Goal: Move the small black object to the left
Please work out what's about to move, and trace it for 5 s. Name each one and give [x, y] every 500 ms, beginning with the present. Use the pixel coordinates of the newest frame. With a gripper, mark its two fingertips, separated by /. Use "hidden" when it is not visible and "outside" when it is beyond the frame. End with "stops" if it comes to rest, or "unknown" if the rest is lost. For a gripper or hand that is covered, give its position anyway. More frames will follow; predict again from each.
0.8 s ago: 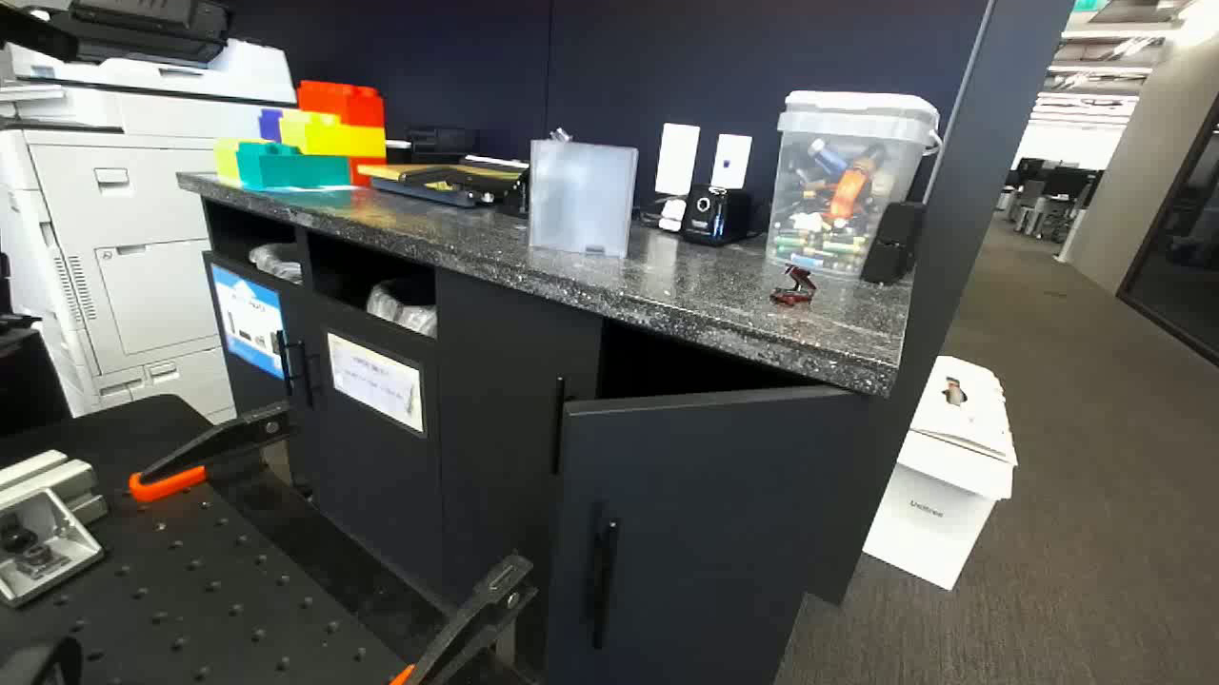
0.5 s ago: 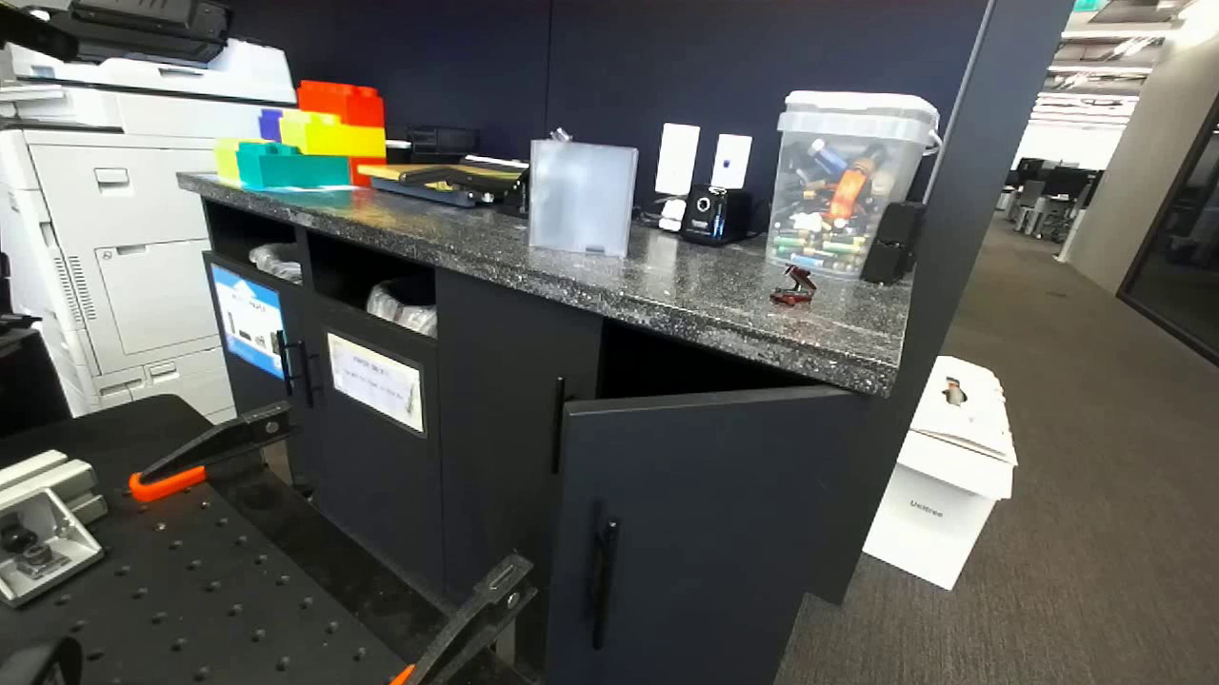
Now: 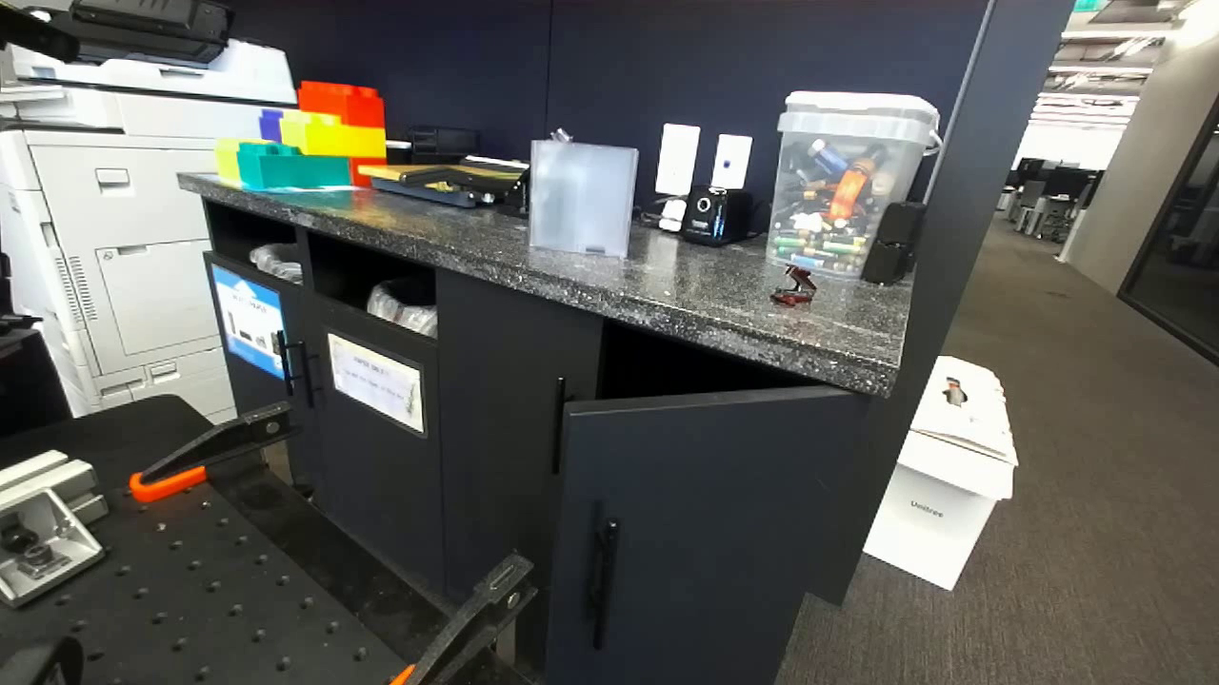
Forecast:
small black and red staple remover: [792, 285] [792, 285] [792, 285] [792, 285] [792, 285] [795, 285] [804, 282] [814, 279] [813, 240] [738, 175] [690, 198]
gripper: outside outside [803, 69]/[733, 48] [818, 180]/[768, 154] [808, 265]/[768, 236] [802, 303]/[765, 275] [805, 311]/[780, 295] [807, 301]/[798, 297] [810, 258]/[801, 254] [741, 187]/[732, 184] [691, 216]/[682, 212]

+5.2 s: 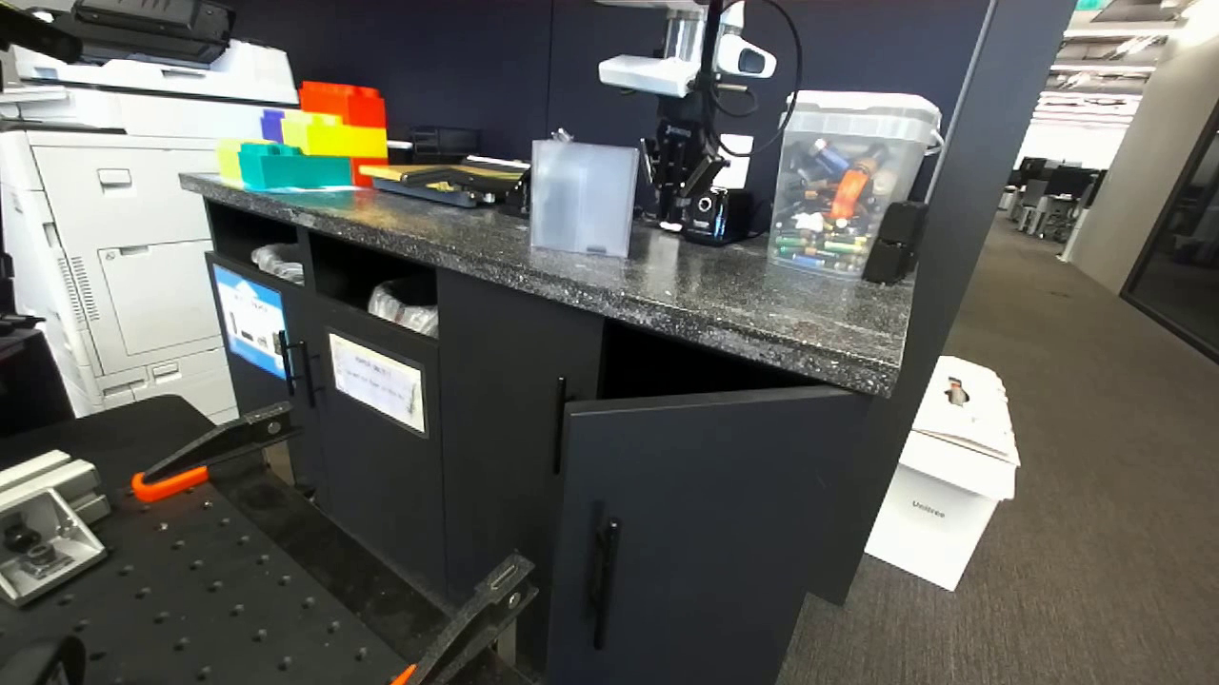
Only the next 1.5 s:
small black and red staple remover: [670, 207] [647, 241] [638, 253] [634, 255]
gripper: [674, 223]/[666, 220] [648, 257]/[640, 253] [638, 268]/[629, 264] [645, 270]/[608, 259]

